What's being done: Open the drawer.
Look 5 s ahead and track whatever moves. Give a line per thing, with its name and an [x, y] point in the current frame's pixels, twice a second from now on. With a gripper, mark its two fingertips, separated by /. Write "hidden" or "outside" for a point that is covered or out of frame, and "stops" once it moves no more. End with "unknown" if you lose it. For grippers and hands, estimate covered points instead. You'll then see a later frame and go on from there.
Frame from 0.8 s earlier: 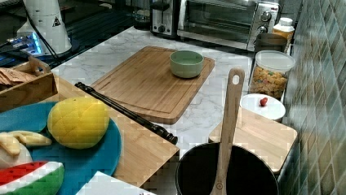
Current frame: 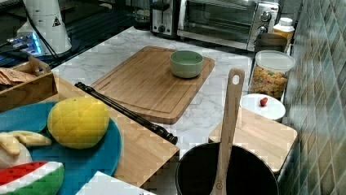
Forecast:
black two-finger gripper: outside outside [153, 52]/[180, 45] [121, 83]/[156, 76] [116, 95]/[151, 88] [117, 102]/[150, 96] [118, 108]/[150, 103] [118, 112]/[151, 109] [118, 113]/[152, 114] [118, 114]/[154, 119] [119, 115]/[156, 122]

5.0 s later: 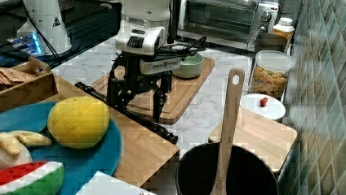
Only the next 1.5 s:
wooden drawer with black handle: [89, 141] [105, 129] [124, 115] [144, 100]
black two-finger gripper: [119, 115]/[156, 122] [138, 106]/[176, 113] [159, 94]/[194, 100] [180, 80]/[208, 85]

